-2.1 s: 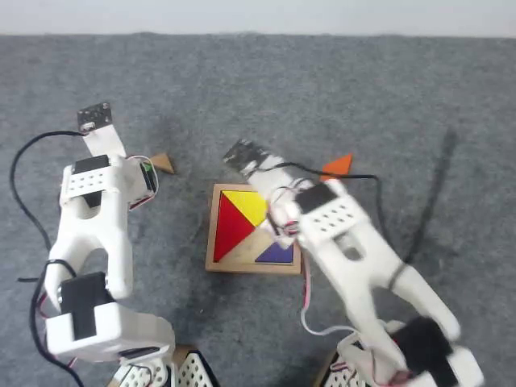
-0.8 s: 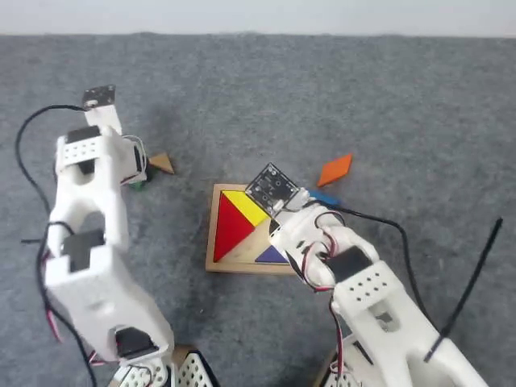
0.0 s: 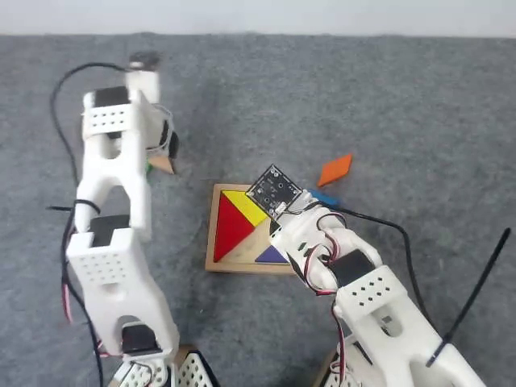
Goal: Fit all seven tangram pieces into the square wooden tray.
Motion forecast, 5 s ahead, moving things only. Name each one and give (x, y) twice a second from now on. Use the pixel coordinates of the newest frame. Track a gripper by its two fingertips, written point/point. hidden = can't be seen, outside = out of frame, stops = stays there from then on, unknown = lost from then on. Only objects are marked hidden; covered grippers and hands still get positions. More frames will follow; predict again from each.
small tan triangle: (161, 164) hidden (161, 164) (162, 163) (164, 161) (165, 160) (166, 159) (166, 160) (173, 178) (175, 185) (172, 183)
left gripper: (153, 160)/(173, 157) (153, 156)/(161, 178) (155, 156)/(157, 178) (159, 152)/(162, 172) (158, 149)/(162, 168) (157, 149)/(162, 167) (154, 151)/(161, 165) (151, 155)/(165, 169) (156, 162)/(173, 179) (160, 171)/(181, 187) (161, 172)/(184, 185)

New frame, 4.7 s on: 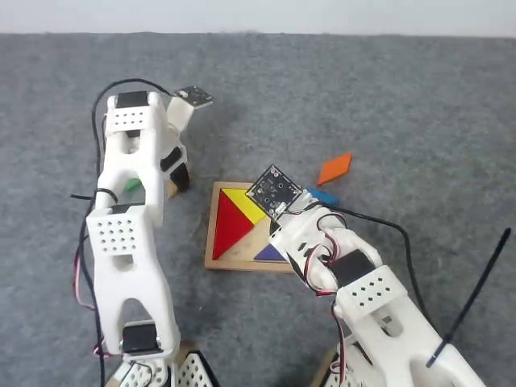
small tan triangle: (174, 185) (170, 181) (165, 179) (165, 179) (166, 180) (167, 180) (160, 203) (158, 209) stops
left gripper: (161, 174)/(184, 190) (160, 170)/(185, 182) (155, 173)/(178, 177) (154, 175)/(178, 176) (155, 176)/(179, 178) (156, 176)/(179, 179) (149, 190)/(168, 193) (142, 206)/(170, 207) (143, 215)/(174, 215) stops

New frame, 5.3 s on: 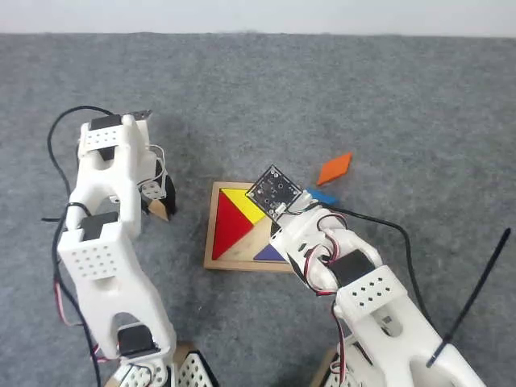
small tan triangle: (158, 209) (159, 210) (160, 210) (161, 210) (161, 211) (162, 212) (177, 217) hidden hidden hidden (235, 253)
left gripper: (147, 213)/(173, 214) (148, 212)/(171, 213) (150, 211)/(171, 214) (150, 212)/(171, 215) (151, 213)/(171, 216) (152, 213)/(172, 216) (169, 214)/(184, 220) (216, 218)/(224, 232) (227, 219)/(231, 235) (229, 235)/(231, 252) (231, 241)/(237, 265)
right gripper: (272, 222)/(277, 216) (272, 222)/(277, 216) (272, 222)/(277, 216) (272, 222)/(277, 216) (272, 222)/(277, 216) (274, 218)/(280, 213) (299, 195)/(305, 191) (339, 171)/(345, 170) stops

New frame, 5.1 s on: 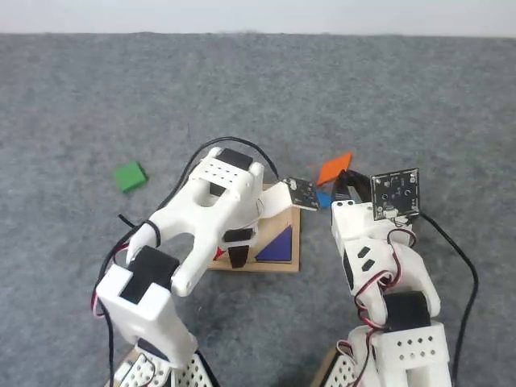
left gripper: (231, 242)/(238, 268) (213, 229)/(222, 246) (180, 218)/(191, 225) (139, 212)/(150, 212) (124, 208)/(135, 207) (118, 202)/(129, 202) (114, 199)/(124, 199) (116, 201)/(125, 201) (119, 201)/(128, 201) (115, 201)/(129, 202) (119, 195)/(140, 195)
right gripper: (342, 172)/(347, 170) (337, 174)/(343, 172) (309, 193)/(315, 190) (264, 233)/(269, 228) (252, 253)/(257, 248) (252, 254)/(257, 249) (257, 248)/(262, 242) (281, 216)/(287, 211) (302, 202)/(308, 198) (303, 201)/(309, 197) (299, 204)/(304, 199)

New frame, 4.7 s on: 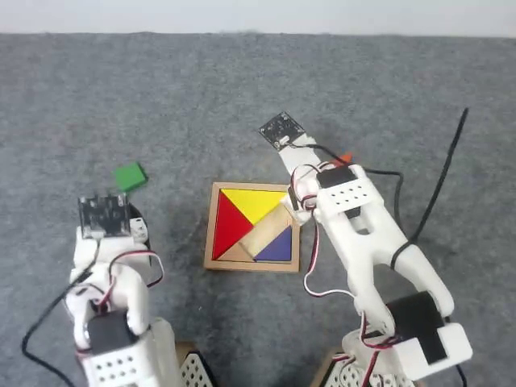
green square: (130, 177) hidden (130, 177) (129, 177) (127, 177) (126, 178) (122, 180) (122, 184) (118, 182) (115, 179) (113, 176)
left gripper: (113, 202)/(129, 203) (123, 191)/(148, 190) (125, 182)/(155, 178) (119, 177)/(149, 171) (113, 176)/(142, 168) (112, 175)/(138, 168) (108, 176)/(129, 172) (112, 189)/(145, 185) (106, 190)/(138, 187) (102, 184)/(133, 182) (99, 177)/(129, 177)

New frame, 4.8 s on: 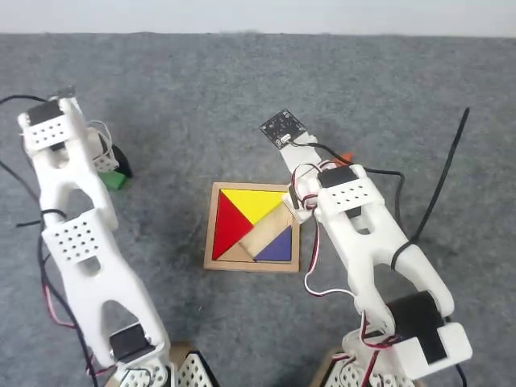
green square: (113, 177) (113, 176) (112, 175) (111, 174) hidden hidden (108, 169) (102, 175) (104, 188) (109, 217) (111, 223)
left gripper: (100, 179)/(131, 177) (98, 174)/(125, 178) (98, 171)/(127, 179) (99, 169)/(129, 178) (101, 167)/(128, 180) (98, 175)/(125, 189) (87, 161)/(114, 170) (92, 160)/(120, 168) (93, 175)/(119, 186) (98, 208)/(126, 217) (97, 212)/(127, 221)

